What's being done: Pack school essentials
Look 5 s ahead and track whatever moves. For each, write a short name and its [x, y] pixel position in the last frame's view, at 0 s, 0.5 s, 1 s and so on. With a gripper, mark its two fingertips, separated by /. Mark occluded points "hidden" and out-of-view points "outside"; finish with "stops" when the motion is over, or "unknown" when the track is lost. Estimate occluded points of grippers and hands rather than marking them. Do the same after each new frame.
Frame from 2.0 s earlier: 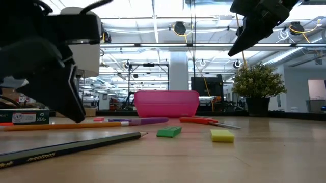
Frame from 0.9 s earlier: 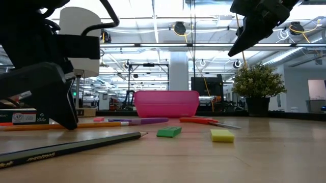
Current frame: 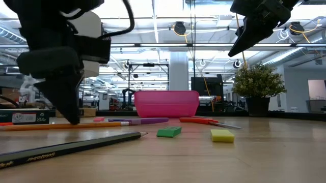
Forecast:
orange pencil with eraser: [63, 126] [63, 126] [66, 127] [67, 127] [91, 107] [123, 79] [149, 56] [157, 51] [165, 51] [169, 65] [169, 87]
robot's left gripper: [75, 122]/[74, 124] [74, 131]/[74, 133] [77, 131]/[77, 132] [78, 127]/[78, 128] [96, 106]/[96, 106] [128, 76]/[128, 76] [152, 55]/[152, 55] [159, 51]/[159, 51] [167, 50]/[167, 50] [174, 65]/[174, 65] [170, 87]/[170, 87]
robot's right gripper: [232, 52]/[230, 54] [232, 52]/[230, 54] [232, 52]/[230, 54] [232, 52]/[230, 54] [232, 52]/[230, 54] [233, 53]/[231, 54] [236, 47]/[234, 49] [237, 44]/[234, 46] [238, 45]/[235, 47] [240, 44]/[237, 46] [241, 44]/[238, 46]

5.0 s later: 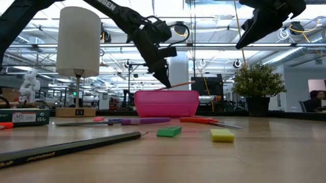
robot's left gripper: [170, 87]/[170, 87] [166, 93]/[166, 93] [163, 96]/[163, 96] [164, 88]/[165, 88] [159, 44]/[159, 43] [153, 36]/[153, 35] [134, 58]/[134, 58] [123, 50]/[123, 49] [126, 42]/[126, 40] stops
robot's right gripper: [241, 44]/[238, 46] [241, 45]/[238, 47] [241, 45]/[238, 47] [241, 45]/[238, 47] [232, 39]/[230, 42] [216, 46]/[213, 49] [190, 50]/[187, 53] [148, 54]/[144, 57] [121, 67]/[114, 70] [122, 111]/[111, 110] [125, 133]/[114, 129]

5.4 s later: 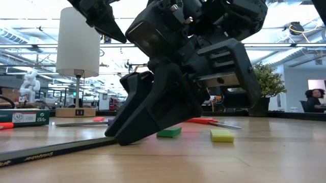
dark Goldfaber pencil: [69, 148] [70, 146] [75, 137] [92, 102] [110, 67] [132, 38] [157, 38] [164, 51] [161, 55] [158, 79] hidden
robot's left gripper: [126, 42]/[126, 40] [126, 42]/[126, 40] [126, 42]/[126, 40] [126, 42]/[126, 40] [125, 38]/[125, 36] [121, 39]/[121, 37] [118, 41]/[118, 39] [119, 40]/[118, 39] [121, 38]/[121, 36] stops
robot's right gripper: [128, 139]/[120, 136] [125, 138]/[123, 138] [124, 132]/[122, 131] [121, 100]/[120, 101] [141, 63]/[140, 64] [166, 38]/[165, 39] [178, 37]/[177, 37] [178, 49]/[177, 49] [173, 55]/[173, 55] [172, 78]/[172, 79] [174, 89]/[174, 89]

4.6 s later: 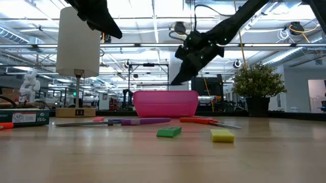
robot's left gripper: [122, 37]/[122, 35] [122, 37]/[122, 35] [122, 36]/[122, 34] [123, 35]/[123, 33] [123, 35]/[123, 33] [114, 35]/[114, 32] [72, 44]/[67, 39] [1, 64]/outside outside outside outside
robot's right gripper: [173, 83]/[173, 83] [174, 89]/[174, 89] [174, 89]/[174, 89] [175, 91]/[175, 91] [175, 90]/[175, 92] [177, 72]/[176, 73] [192, 45]/[190, 47] [203, 33]/[201, 36] [205, 30]/[202, 33] stops

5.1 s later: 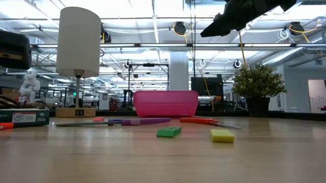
orange pencil with eraser: hidden hidden hidden [3, 130] [6, 131] [4, 131] [21, 137] [30, 138] [32, 138] [38, 137] [64, 132]
robot's left gripper: outside outside outside outside outside outside [21, 127]/[19, 127] [70, 84]/[69, 85] [36, 109]/[12, 111] [40, 130]/[19, 133] [31, 131]/[30, 131]
robot's right gripper: [205, 31]/[203, 33] [205, 31]/[202, 33] [205, 31]/[203, 34] [205, 31]/[203, 34] [205, 31]/[203, 34] [205, 31]/[203, 34] [207, 33]/[204, 36] [211, 39]/[208, 41] stops

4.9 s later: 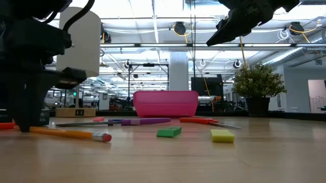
orange pencil with eraser: [62, 133] [72, 131] [78, 131] [23, 159] hidden hidden hidden [43, 152] [53, 142] [59, 137] [59, 136]
robot's left gripper: [30, 132]/[28, 132] [40, 128]/[34, 129] [50, 123]/[49, 123] [44, 112]/[44, 112] outside outside outside outside outside [64, 139]/[64, 139] [71, 132]/[70, 132]
robot's right gripper: [212, 40]/[208, 42] [211, 39]/[208, 41] [204, 34]/[202, 38] [183, 27]/[181, 34] [191, 16]/[189, 28] [187, 21]/[185, 30] [190, 28]/[188, 36] [191, 31]/[190, 39] [178, 57]/[177, 67] [145, 100]/[147, 102] [128, 128]/[132, 127]

